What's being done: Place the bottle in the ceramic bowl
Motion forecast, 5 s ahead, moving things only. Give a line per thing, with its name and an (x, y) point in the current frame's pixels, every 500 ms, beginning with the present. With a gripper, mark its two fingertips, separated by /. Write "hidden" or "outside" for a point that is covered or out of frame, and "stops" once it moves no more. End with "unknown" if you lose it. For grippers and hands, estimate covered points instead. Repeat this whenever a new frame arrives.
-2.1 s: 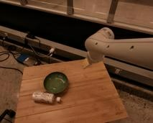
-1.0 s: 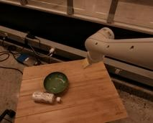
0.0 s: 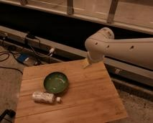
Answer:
robot's right gripper: (85, 68)/(101, 60) (84, 67)/(100, 59) (78, 70)/(87, 54) (73, 72)/(78, 54) (70, 72)/(73, 54) (51, 78)/(50, 60) (46, 86)/(43, 68) (45, 86)/(42, 69) (37, 96)/(32, 79) (36, 102)/(32, 86) (38, 103)/(35, 88)

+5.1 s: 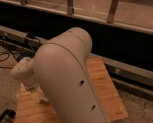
white-labelled plastic bottle: (46, 98) (46, 98) (46, 98) (46, 98) (44, 98) (41, 96) (40, 90) (45, 82) (58, 76) (59, 77) (58, 78)
robot's right gripper: (38, 103)/(35, 88) (40, 103)/(37, 88) (43, 104)/(40, 89) (42, 106)/(40, 92) (40, 102)/(38, 96) (37, 98)/(37, 98) (34, 93)/(34, 92) (39, 83)/(38, 82) (53, 77)/(52, 76) (55, 79)/(53, 75) (57, 83)/(51, 70)

